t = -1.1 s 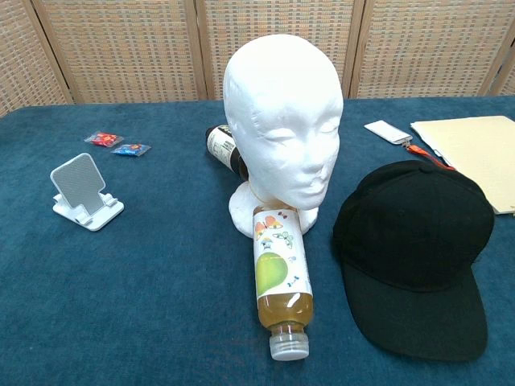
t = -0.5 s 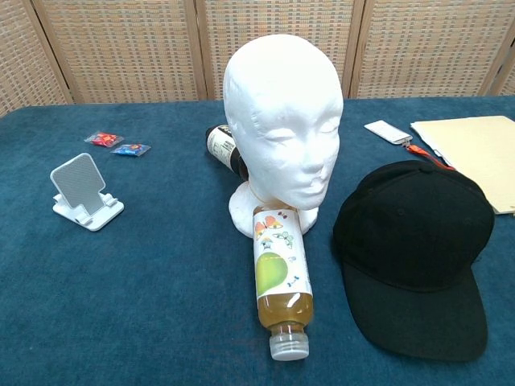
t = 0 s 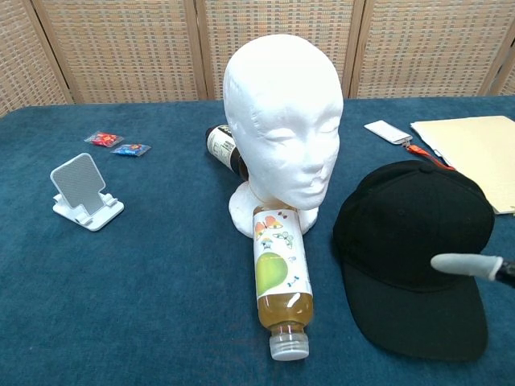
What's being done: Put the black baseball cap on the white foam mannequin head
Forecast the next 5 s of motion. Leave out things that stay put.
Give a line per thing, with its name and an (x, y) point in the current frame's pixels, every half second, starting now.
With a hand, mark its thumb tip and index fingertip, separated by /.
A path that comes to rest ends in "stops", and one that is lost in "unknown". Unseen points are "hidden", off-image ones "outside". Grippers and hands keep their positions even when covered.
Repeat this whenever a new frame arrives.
black baseball cap: (414, 257) (414, 257) (413, 256) (407, 242) (392, 199) (380, 184) (377, 154) (431, 68) (437, 10) hidden (253, 2)
five-fingered robot hand: (513, 354)/(432, 262) (479, 384)/(373, 299) (457, 377)/(354, 297) (448, 343)/(362, 270) (455, 260)/(397, 199) (437, 227)/(394, 183) (423, 190)/(400, 172) outside outside outside outside

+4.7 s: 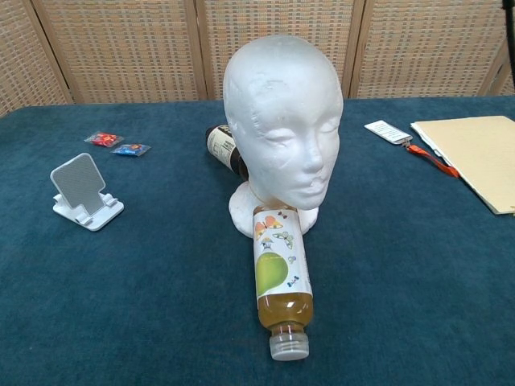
black baseball cap: hidden (253, 2) (270, 16) (306, 36) (296, 50) (299, 62) (298, 64) (299, 68) (299, 72) stops
five-fingered robot hand: outside outside (331, 0)/(310, 0) (382, 47)/(345, 29) (361, 69)/(326, 56) (356, 73)/(324, 54) (353, 79)/(320, 62) (369, 99)/(302, 33) (385, 117)/(285, 2) outside outside

